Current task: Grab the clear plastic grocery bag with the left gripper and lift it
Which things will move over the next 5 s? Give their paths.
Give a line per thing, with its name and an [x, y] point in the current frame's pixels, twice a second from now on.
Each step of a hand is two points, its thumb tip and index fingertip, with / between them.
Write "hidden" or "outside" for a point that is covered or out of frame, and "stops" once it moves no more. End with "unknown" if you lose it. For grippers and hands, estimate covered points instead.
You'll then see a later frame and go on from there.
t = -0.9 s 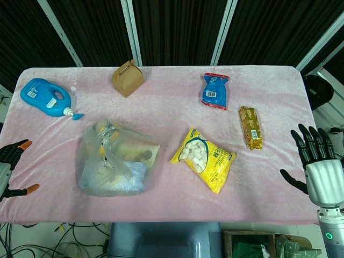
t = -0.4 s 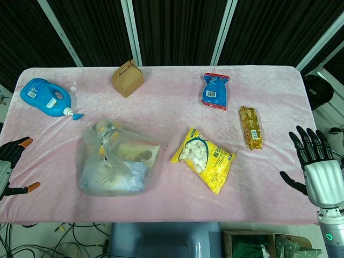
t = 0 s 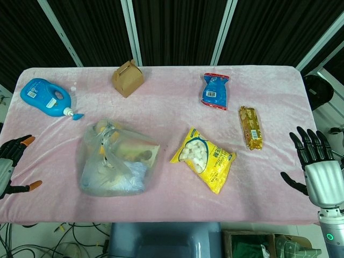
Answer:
clear plastic grocery bag: [116, 159] [116, 159] [116, 159] [116, 159] [116, 159] [116, 159] [117, 159] [118, 159] [119, 159] [124, 159] [137, 153]
left robot hand: [42, 182]/[35, 138] [53, 181]/[48, 134] [78, 177]/[80, 127] [88, 172]/[93, 126] [92, 170]/[100, 130] [104, 173]/[115, 135] [121, 176]/[132, 138] [137, 180]/[147, 146] [145, 180]/[154, 145] [157, 169]/[163, 131] [152, 146]/[143, 132]
right robot hand: [281, 173]/[290, 133] [284, 174]/[293, 134] [289, 178]/[295, 140] [287, 182]/[290, 145] stops

